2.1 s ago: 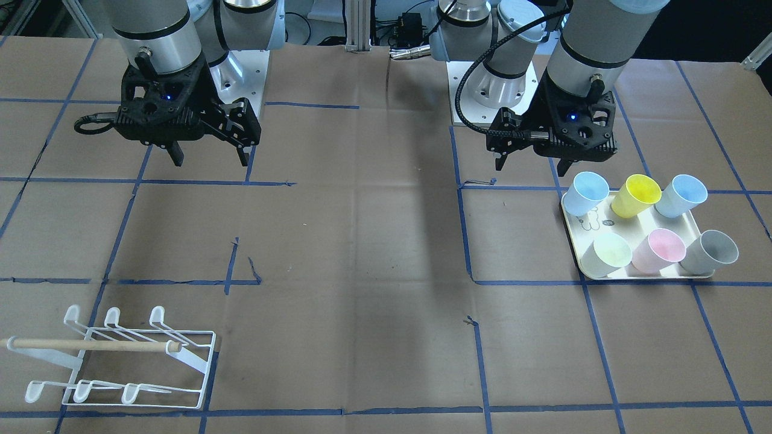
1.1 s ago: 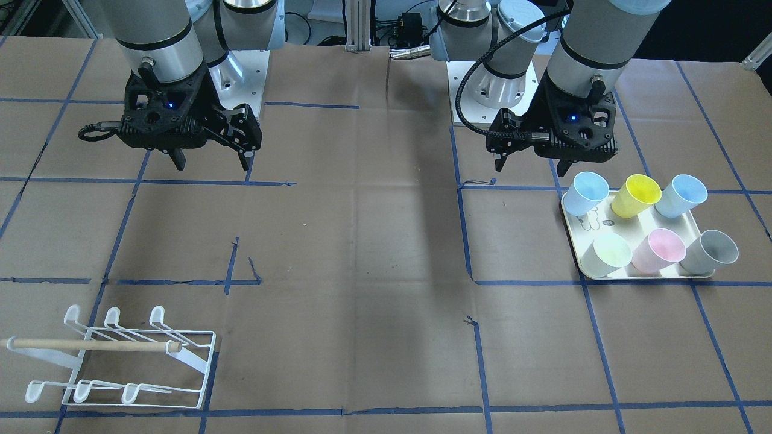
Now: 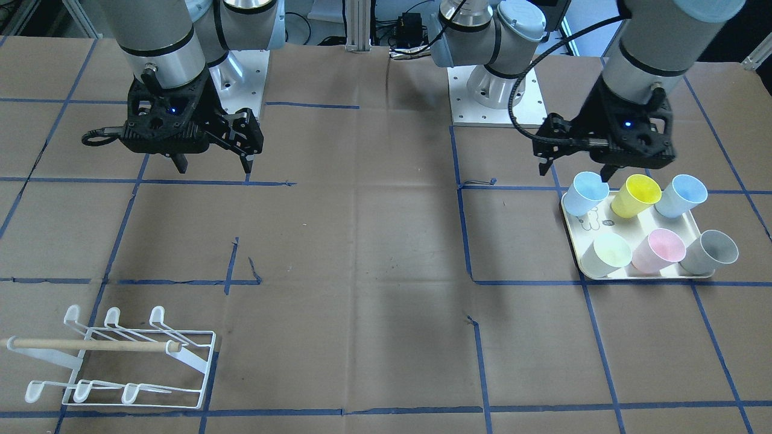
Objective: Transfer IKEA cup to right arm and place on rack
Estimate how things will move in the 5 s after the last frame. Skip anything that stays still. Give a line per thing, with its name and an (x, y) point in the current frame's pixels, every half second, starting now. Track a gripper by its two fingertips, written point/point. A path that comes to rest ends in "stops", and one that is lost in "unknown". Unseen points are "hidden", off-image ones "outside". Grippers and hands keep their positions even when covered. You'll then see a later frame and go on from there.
white plastic cup: (606, 254) (606, 254) (606, 254) (606, 254) (606, 254) (606, 254) (606, 254) (606, 254) (624, 253) (645, 251) (643, 263)
robot's left gripper: (599, 178)/(543, 172) (671, 181)/(618, 177) (668, 205)/(619, 202) (645, 228)/(600, 226) (626, 243)/(584, 242) (617, 251)/(576, 250) (616, 251)/(578, 250) (601, 251)/(592, 251) (608, 247)/(607, 247) (642, 234)/(641, 234) (635, 245)/(634, 245)
robot's right gripper: (247, 169)/(189, 169) (247, 168)/(189, 169) (247, 170)/(189, 170) (250, 176)/(192, 176) (250, 195)/(195, 189) (265, 210)/(214, 205) (293, 210)/(255, 213) (319, 186)/(295, 200) (325, 158)/(313, 180) (319, 148)/(313, 173) (319, 149)/(314, 173)

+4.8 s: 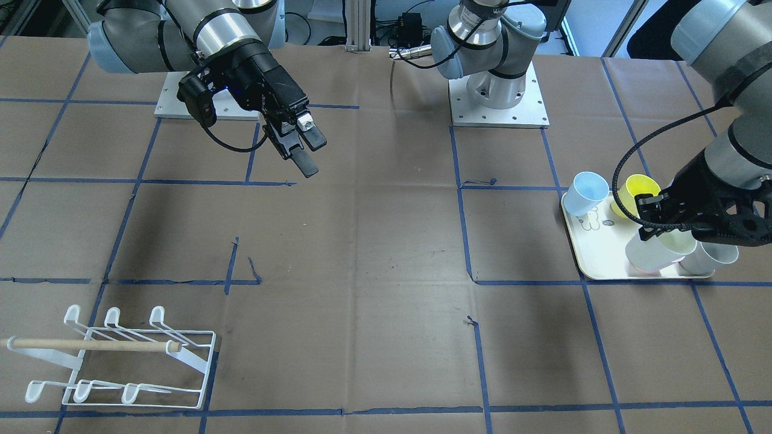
white plastic cup: (659, 250) (615, 288) (549, 291) (480, 289) (438, 275) (414, 253) (397, 238) stops
robot's left gripper: (644, 236)/(642, 236) (603, 270)/(602, 269) (539, 285)/(537, 284) (474, 273)/(473, 272) (411, 233)/(410, 232) (397, 215)/(396, 214) (394, 214)/(393, 213) stops
robot's right gripper: (319, 149)/(314, 173) (319, 150)/(313, 174) (314, 152)/(309, 176) (311, 155)/(306, 178) (306, 161)/(308, 179) (296, 175)/(306, 185) (320, 202)/(324, 204) (341, 221)/(343, 220) (356, 234)/(356, 231) (369, 239)/(367, 235) (377, 245)/(374, 241)

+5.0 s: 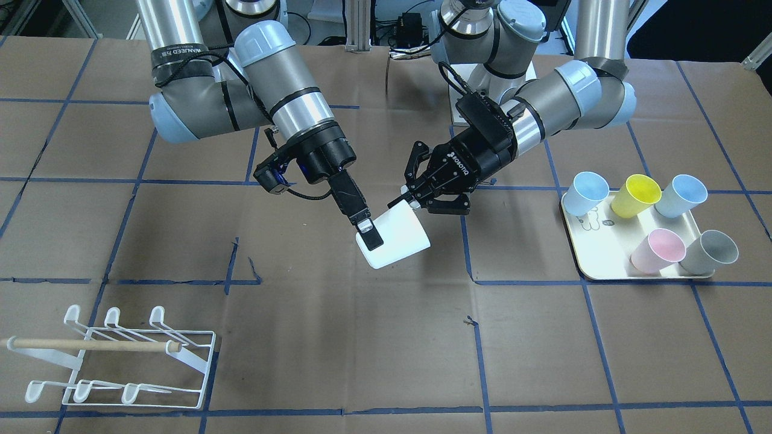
white plastic cup: (392, 236) (392, 236) (392, 236) (394, 236) (394, 236) (394, 236) (367, 248) (286, 285) (203, 321) (139, 351) (90, 380)
robot's left gripper: (390, 212)/(390, 211) (390, 212)/(390, 211) (390, 212)/(390, 211) (391, 213)/(390, 212) (392, 213)/(390, 210) (403, 221)/(384, 194) (443, 232)/(405, 187) (500, 256)/(453, 214) (554, 291)/(498, 260) (582, 293)/(519, 269) (560, 218)/(500, 211)
robot's right gripper: (376, 245)/(373, 241) (387, 248)/(382, 244) (389, 252)/(384, 247) (390, 254)/(386, 250) (393, 252)/(388, 249) (392, 253)/(387, 249) (384, 259)/(380, 255) (308, 297)/(304, 295) (210, 336)/(183, 336) (115, 368)/(72, 366) (93, 400)/(41, 399)

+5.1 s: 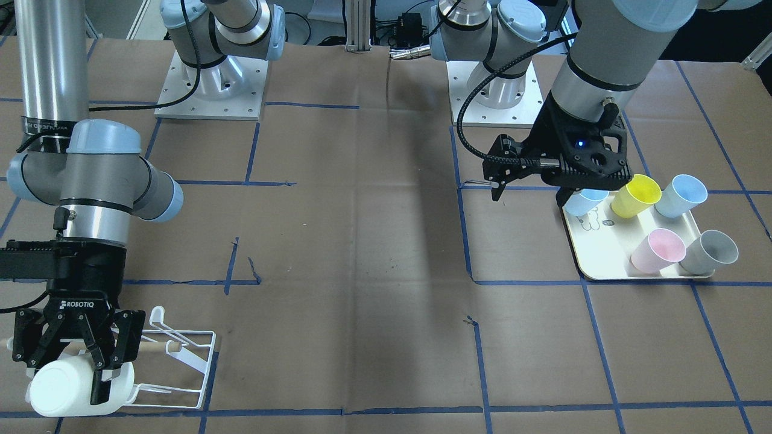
white plastic cup: (80, 386) (100, 387) (120, 389) (132, 391) (141, 393) stops
robot's left gripper: (556, 202)/(497, 197) (555, 170)/(499, 170) (588, 161)/(535, 160) (623, 142)/(574, 139) (636, 133)/(591, 130) (626, 154)/(583, 150) (603, 173)/(563, 170) (593, 181)/(554, 178) (593, 185)/(555, 183) (588, 188)/(560, 187) (578, 190)/(575, 190)
robot's right gripper: (95, 402)/(43, 401) (112, 406)/(63, 404) (137, 406)/(89, 405) (150, 398)/(86, 397) (134, 390)/(65, 389) (129, 352)/(51, 353) (175, 261)/(108, 268) (247, 206)/(205, 226) (259, 193)/(256, 213) (262, 187)/(269, 206) (262, 192)/(269, 209)

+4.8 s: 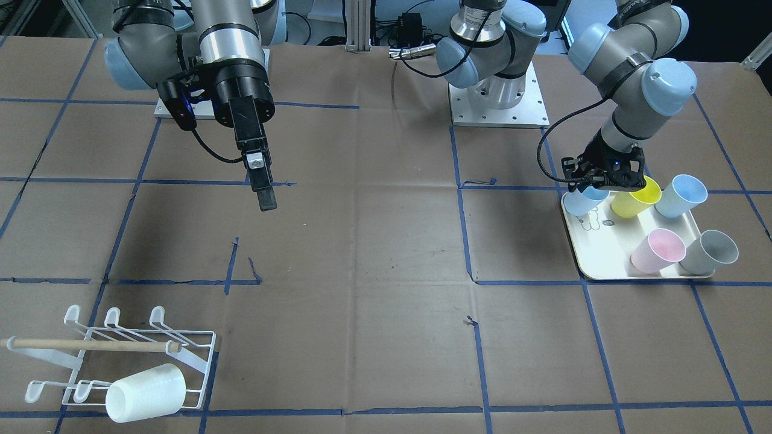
light blue plastic cup: (585, 194) (608, 197) (656, 205) (626, 230) (566, 261) (507, 292) (455, 288) (420, 265) (396, 248) (391, 242) (391, 241)
robot's left gripper: (579, 189)/(568, 189) (594, 190)/(593, 190) (640, 192)/(639, 192) (650, 217)/(649, 217) (614, 265)/(613, 264) (515, 272)/(514, 270) (452, 257)/(451, 256) (414, 235)/(414, 233) (395, 219)/(394, 218) stops
robot's right gripper: (262, 191)/(269, 209) (262, 192)/(269, 209) (262, 193)/(269, 210) (262, 195)/(270, 211) (262, 195)/(270, 212) (263, 196)/(270, 213) (264, 196)/(271, 212) (293, 191)/(296, 206) (317, 201)/(321, 207) (335, 206)/(340, 206) (363, 219)/(364, 216)

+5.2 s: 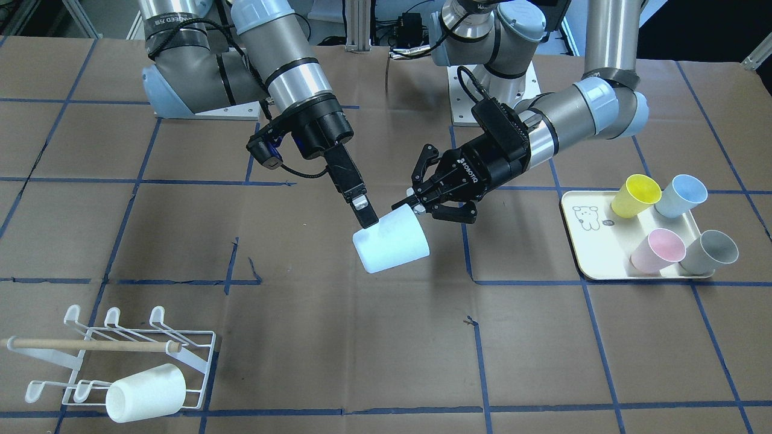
light blue plastic cup: (391, 240) (391, 239) (390, 238) (390, 238) (390, 237) (390, 237) (383, 241) (361, 254) (338, 268) (256, 295) (155, 326)
robot's left gripper: (394, 214)/(393, 213) (393, 213)/(393, 212) (393, 212)/(392, 211) (393, 212)/(392, 211) (393, 211)/(392, 210) (396, 214)/(394, 211) (412, 229)/(391, 194) (431, 238)/(398, 187) (515, 258)/(471, 209) (570, 294)/(516, 252) (586, 329)/(523, 295)
robot's right gripper: (370, 224)/(368, 222) (380, 239)/(375, 235) (384, 248)/(378, 243) (384, 249)/(379, 244) (386, 251)/(381, 247) (387, 252)/(383, 248) (387, 251)/(383, 247) (386, 252)/(381, 249) (349, 277)/(344, 275) (271, 310)/(258, 310) (164, 340)/(137, 340)

